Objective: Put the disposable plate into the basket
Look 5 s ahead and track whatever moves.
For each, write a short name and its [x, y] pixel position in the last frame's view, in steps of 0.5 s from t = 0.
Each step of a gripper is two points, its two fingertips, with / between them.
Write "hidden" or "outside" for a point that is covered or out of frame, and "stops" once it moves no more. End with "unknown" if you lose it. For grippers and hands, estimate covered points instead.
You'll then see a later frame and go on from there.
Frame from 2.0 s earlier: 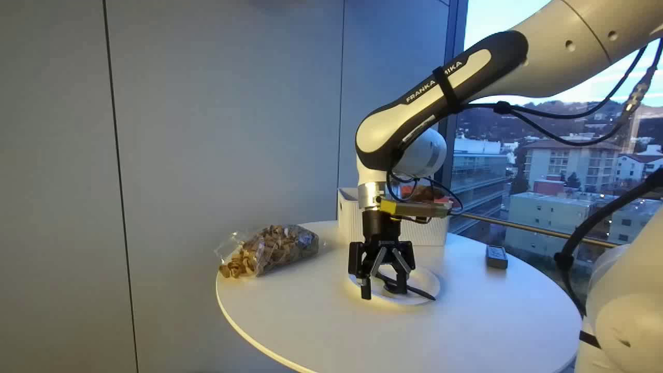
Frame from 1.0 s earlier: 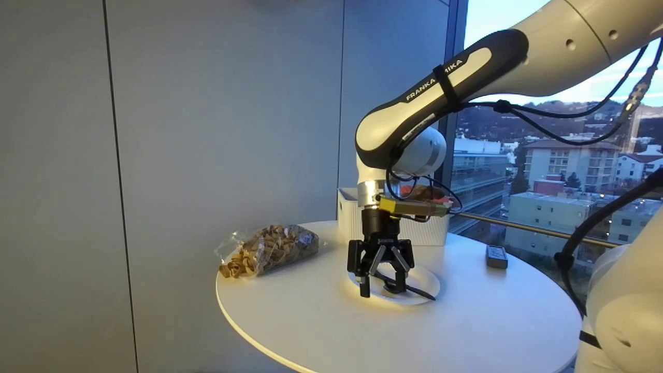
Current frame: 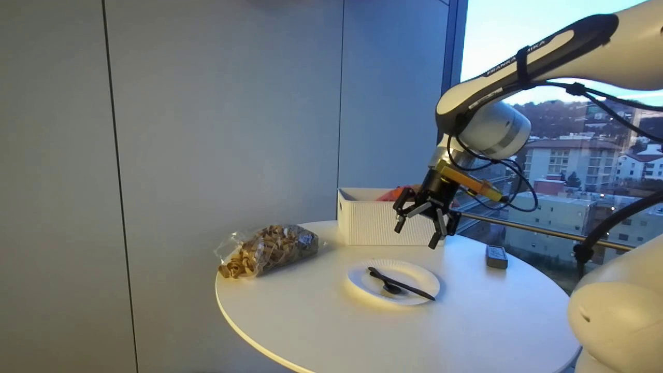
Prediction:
white paper plate: [394, 282] [394, 282] [392, 282] [380, 280] [359, 277] [357, 277] [356, 278] [356, 278] [355, 278] [343, 278] [337, 278]
black plastic knife: [402, 285] [402, 285] [401, 285] [390, 283] [365, 280] [355, 281] [353, 283] [353, 283] [352, 283] [339, 283] [334, 282]
black plastic spoon: [385, 282] [385, 282] [385, 282] [375, 280] [353, 277] [346, 277] [344, 278] [344, 278] [343, 278] [330, 278] [325, 278]
gripper: [430, 247]/[398, 233] [445, 267]/[412, 254] [445, 285]/[411, 271] [421, 287]/[399, 269] [401, 278]/[396, 273] [400, 277]/[398, 275] [402, 282]/[386, 267] [400, 282]/[374, 259] [390, 278]/[367, 255] [380, 278]/[367, 266] [372, 271]/[372, 271]

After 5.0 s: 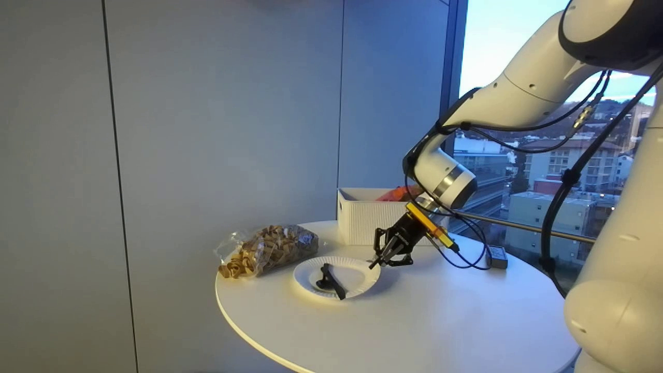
white paper plate: [337, 278] [338, 274] [340, 265] [338, 244] [337, 217] [336, 174] [338, 139] [359, 147] [379, 154] [395, 163] [403, 172]
black plastic knife: [334, 282] [335, 280] [335, 273] [331, 250] [328, 221] [325, 175] [326, 137] [347, 145] [368, 152] [385, 161] [392, 171]
black plastic spoon: [325, 278] [326, 279] [323, 273] [319, 247] [317, 216] [317, 173] [317, 135] hidden hidden hidden hidden
gripper: [372, 271]/[372, 271] [373, 264]/[372, 263] [373, 251]/[372, 250] [370, 235]/[369, 234] [372, 220]/[372, 218] [370, 174]/[369, 172] [371, 146]/[371, 144] [385, 155]/[385, 154] [403, 162]/[403, 161] [419, 168]/[418, 167] [422, 173]/[422, 172]

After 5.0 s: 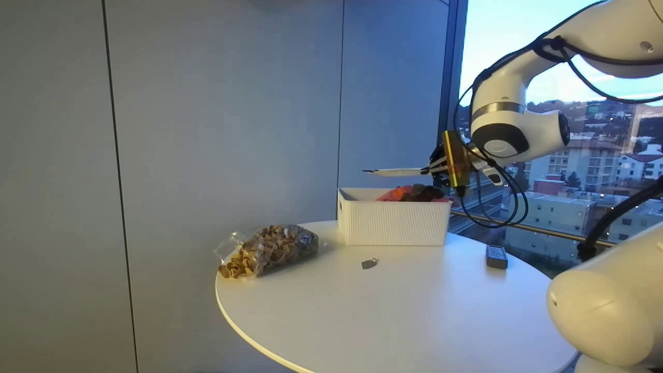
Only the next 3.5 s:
white paper plate: [403, 172] [403, 165] [396, 172] [386, 190] [384, 181] [376, 193] [374, 196] [373, 200]
black plastic knife: [392, 171] [392, 165] [386, 173] [378, 191] [377, 183] [371, 193] [368, 197] hidden
gripper: [422, 173]/[422, 172] [421, 166]/[420, 165] [412, 171]/[412, 170] [405, 186]/[405, 185] [403, 174]/[403, 173] [394, 185]/[393, 184] [395, 189]/[395, 188] [398, 192]/[398, 191]

